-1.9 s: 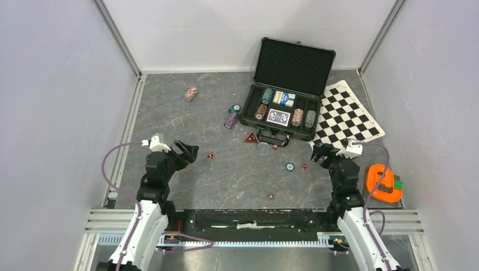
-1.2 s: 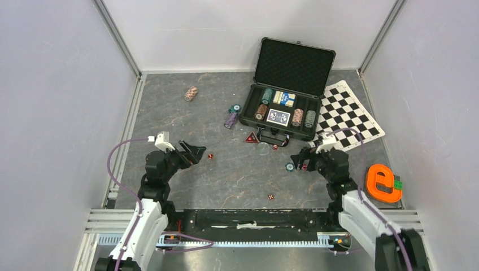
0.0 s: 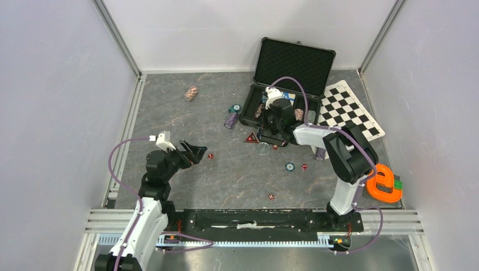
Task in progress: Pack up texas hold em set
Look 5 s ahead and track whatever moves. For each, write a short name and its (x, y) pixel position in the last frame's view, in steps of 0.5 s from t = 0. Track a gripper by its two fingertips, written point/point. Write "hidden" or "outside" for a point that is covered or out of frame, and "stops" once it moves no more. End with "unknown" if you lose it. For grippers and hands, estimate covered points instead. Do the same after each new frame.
purple chip stack: (320, 153) (320, 153) (320, 153) (320, 153) (320, 153) (320, 153) (320, 153) hidden hidden (304, 91) (303, 94)
robot's right gripper: (259, 117)/(259, 117) (263, 113)/(263, 113) (263, 112)/(263, 112) (262, 112)/(264, 111) (282, 117)/(302, 116) (316, 146)/(334, 149) (316, 153)/(328, 155) (317, 151)/(326, 154) (315, 121)/(323, 122) (302, 94)/(309, 96) (300, 96)/(307, 99)

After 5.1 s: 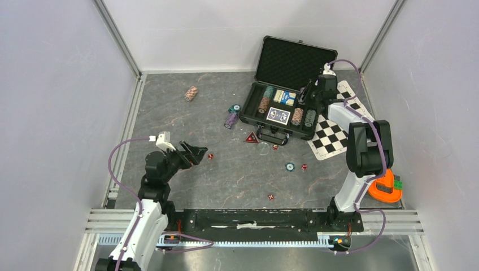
robot's right gripper: (300, 97)/(307, 99) (299, 101)/(306, 104) (297, 100)/(306, 104) (296, 99)/(307, 102) (298, 128)/(299, 128) (297, 127)/(297, 127) (299, 121)/(299, 121) (297, 125)/(317, 125) (313, 141)/(321, 141) (312, 131)/(312, 131) (311, 123)/(311, 123)

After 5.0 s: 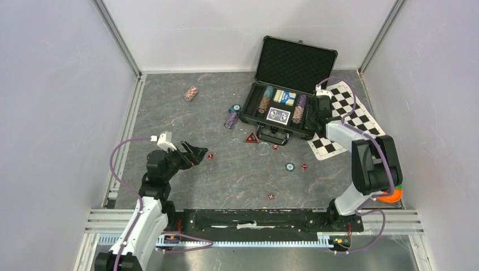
robot's right gripper: (312, 122)/(312, 122) (313, 114)/(313, 114) (312, 113)/(313, 113) (309, 146)/(318, 146) (301, 158)/(316, 158) (302, 165)/(316, 165) (299, 166)/(309, 166) (300, 167)/(305, 167) (302, 150)/(306, 150) (293, 120)/(297, 119) (296, 124)/(300, 123)

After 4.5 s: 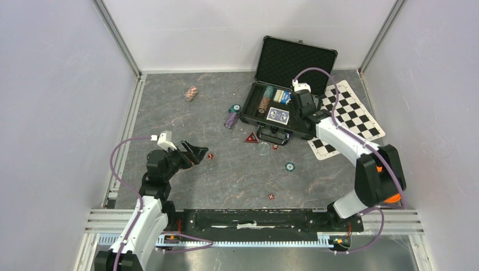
robot's right gripper: (293, 120)/(297, 120) (297, 123)/(300, 123) (292, 122)/(300, 121) (282, 145)/(289, 143) (270, 156)/(277, 153) (272, 151)/(278, 149) (272, 145)/(277, 144) (276, 137)/(280, 137) (293, 122)/(296, 122) stops

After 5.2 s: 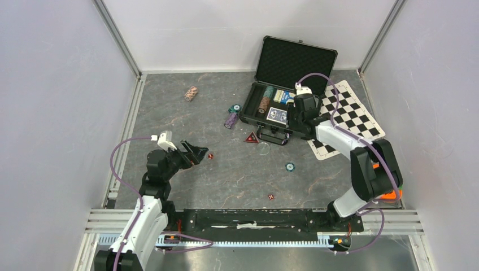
red die: (271, 197) (271, 197) (271, 197) hidden hidden (253, 160) hidden hidden hidden (249, 146) hidden
robot's left gripper: (194, 153)/(206, 149) (194, 153)/(206, 149) (194, 153)/(206, 149) (194, 153)/(206, 149) (194, 153)/(206, 149) (194, 155)/(207, 150) (205, 148)/(220, 145) (201, 137)/(217, 132) (168, 125)/(185, 114) (187, 132)/(204, 124) (195, 132)/(213, 126)
robot's right gripper: (287, 121)/(295, 121) (276, 161)/(285, 157) (267, 189)/(275, 182) (268, 203)/(274, 197) (268, 193)/(270, 191) (281, 140)/(286, 138) (253, 160)/(263, 153) (244, 149)/(252, 144) (248, 149)/(252, 146) (253, 139)/(256, 138) (246, 140)/(254, 136)

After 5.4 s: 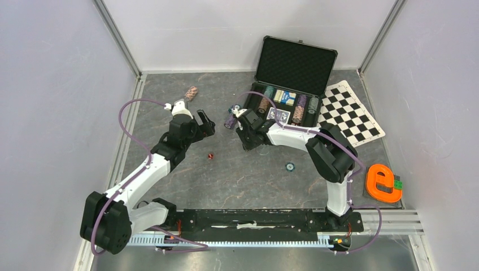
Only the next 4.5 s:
red-and-white chip stack: (192, 94) (192, 94) (192, 94) (192, 94) hidden (192, 94) (192, 94) (192, 93) (194, 93) (210, 90)
robot's left gripper: (195, 130)/(213, 123) (202, 128)/(220, 125) (208, 125)/(226, 124) (207, 119)/(225, 118) (182, 91)/(201, 88) (181, 91)/(199, 91) (182, 97)/(199, 97) (187, 98)/(198, 97) (192, 98)/(199, 98) (199, 105)/(206, 104)
robot's right gripper: (245, 147)/(248, 145) (251, 123)/(254, 122) (257, 112)/(260, 111) (255, 114)/(266, 111) (264, 135)/(277, 131) (275, 134)/(288, 128) (279, 131)/(291, 126) (279, 132)/(290, 127) (279, 133)/(291, 128) (284, 134)/(297, 129)

